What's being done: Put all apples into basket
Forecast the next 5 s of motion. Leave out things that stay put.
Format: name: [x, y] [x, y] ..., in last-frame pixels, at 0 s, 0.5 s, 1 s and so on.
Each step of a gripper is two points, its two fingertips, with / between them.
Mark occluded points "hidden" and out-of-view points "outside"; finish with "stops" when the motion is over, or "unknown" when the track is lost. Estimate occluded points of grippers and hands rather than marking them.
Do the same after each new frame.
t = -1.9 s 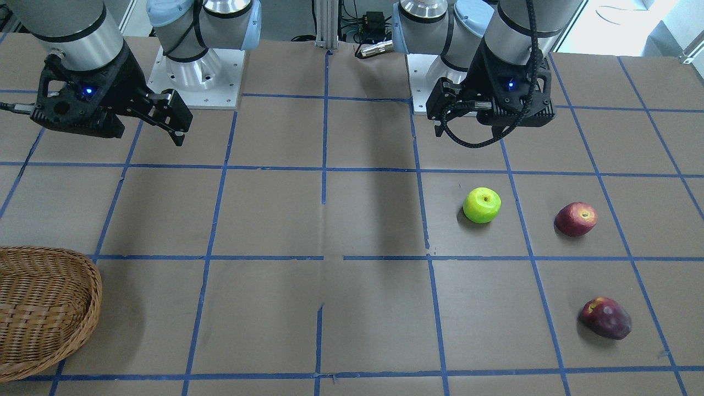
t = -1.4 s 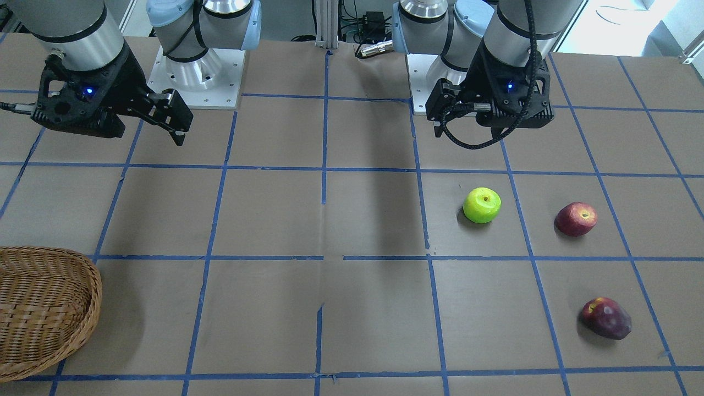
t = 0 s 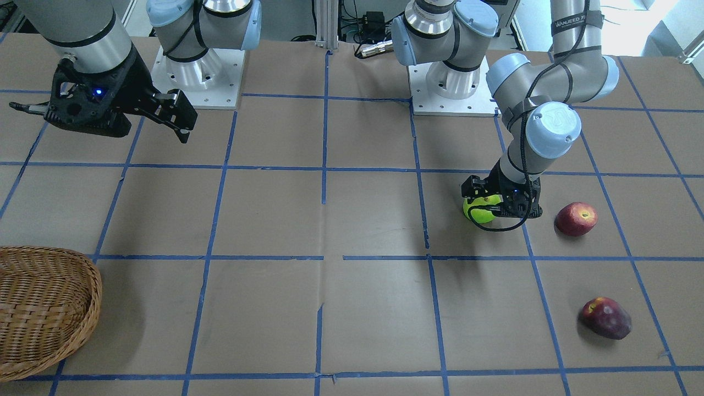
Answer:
green apple: [482, 205] [482, 206] [476, 209] [413, 228] [349, 246] [321, 252] stops
robot's left gripper: [505, 203]/[469, 201] [501, 205]/[467, 203] [498, 210]/[466, 208] [453, 226]/[419, 231] [372, 240]/[338, 252] [335, 241]/[301, 254] [349, 242]/[310, 253] [429, 239]/[385, 241] [527, 228]/[482, 224] [590, 211]/[548, 203] [595, 216]/[557, 209]
robot's right gripper: [185, 139]/[132, 132] [186, 139]/[133, 131] [186, 139]/[132, 131] [184, 139]/[131, 131] [181, 138]/[127, 130] [181, 140]/[128, 131] [183, 147]/[131, 138] [199, 190]/[148, 182] [274, 219]/[228, 211] [327, 226]/[285, 220] [340, 241]/[300, 237]

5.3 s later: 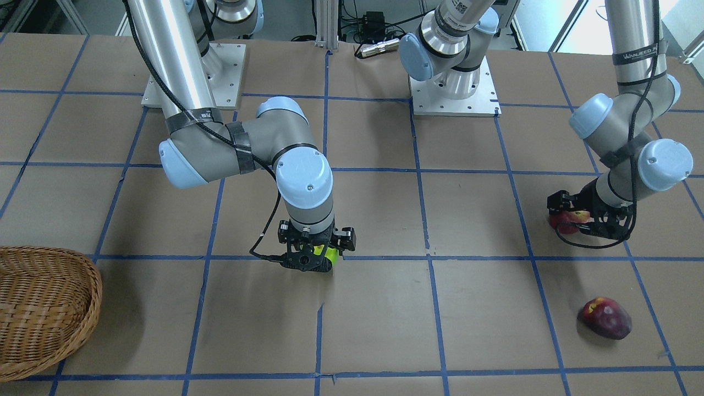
green apple: [321, 253] [262, 247] [202, 241] [143, 234] hidden hidden hidden hidden hidden hidden hidden
round red apple: [570, 219] [561, 219] [552, 218] [542, 218] [460, 232] [377, 246] [333, 254] [324, 255] stops
robot's left gripper: [586, 218]/[550, 212] [589, 220]/[553, 214] [588, 222]/[553, 216] [553, 219]/[524, 216] [469, 225]/[438, 229] [382, 237]/[352, 249] [341, 244]/[313, 259] [348, 250]/[312, 268] [450, 258]/[409, 268] [563, 267]/[518, 264] [613, 297]/[569, 278]
robot's right gripper: [339, 250]/[301, 245] [336, 253]/[302, 249] [302, 248]/[265, 241] [171, 232]/[128, 225] [49, 229]/[1, 231] outside outside outside outside [29, 258]/outside [171, 242]/[118, 240]

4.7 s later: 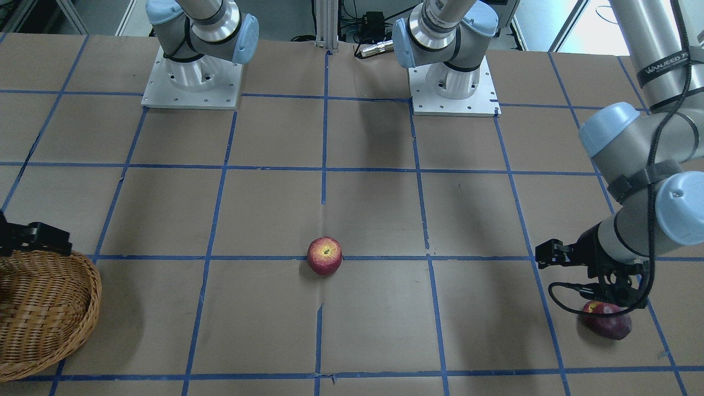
round red apple: [324, 255] [324, 255] [324, 255] [324, 255] [324, 255] [324, 258] [322, 259] [302, 257] [196, 251] [131, 260] [76, 274]
dark purple-red apple: [605, 318] [605, 318] [607, 318] [610, 319] [612, 319] [610, 315] [574, 295] [505, 265] [412, 257] [379, 257] [361, 260]
robot's left gripper: [584, 273]/[539, 265] [620, 307]/[576, 285] [629, 329]/[587, 299] [634, 338]/[594, 307] [633, 337]/[596, 309] [633, 333]/[596, 308] [603, 310]/[564, 293] [524, 265]/[486, 259] [423, 247]/[387, 253] [350, 240]/[315, 249] [341, 234]/[303, 243]
robot's right gripper: [67, 251]/[12, 252] [208, 239]/[156, 234] [292, 236]/[245, 229] [334, 242]/[292, 234] [345, 244]/[304, 235] [347, 252]/[308, 245] [344, 255]/[308, 248] [329, 254]/[296, 248] [218, 249]/[182, 237] [61, 253]/[18, 249] [22, 284]/outside

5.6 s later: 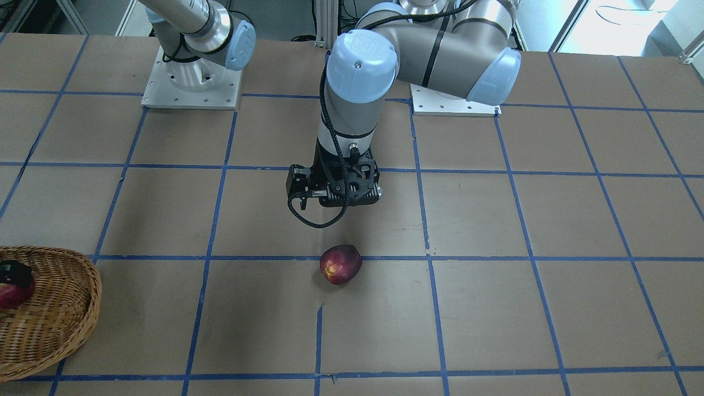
dark purple-red apple: [340, 263] [340, 263] [340, 263] [340, 263] [340, 263] [340, 263] [340, 263] [340, 263] [334, 265] [294, 267] [191, 258]
robot's left gripper: [351, 204]/[305, 208] [438, 148]/[388, 143] [491, 131]/[439, 124] [497, 132]/[445, 126] stops
robot's right gripper: [25, 283]/outside [27, 280]/outside [67, 254]/[16, 256] [201, 251]/[156, 238] [291, 265]/[255, 240] [345, 270]/[315, 243] [350, 272]/[322, 244] [349, 273]/[323, 246] [348, 275]/[322, 252] [316, 278]/[287, 253] [200, 270]/[164, 247]

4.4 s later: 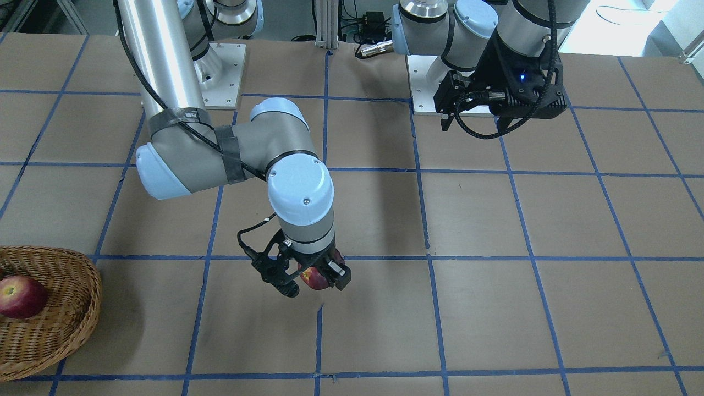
dark purple-red apple: [321, 271] [209, 258] [153, 268] [103, 281] [53, 293] [52, 295] [57, 295] stops
robot's right gripper: [333, 280]/[304, 255] [233, 271]/[199, 246] [113, 270]/[71, 254] [61, 295]/[17, 285] [65, 304]/[22, 296] [55, 298]/[4, 288] [52, 268]/outside [100, 212]/[45, 199] [180, 141]/[124, 132] [191, 124]/[138, 116] [198, 125]/[147, 119]

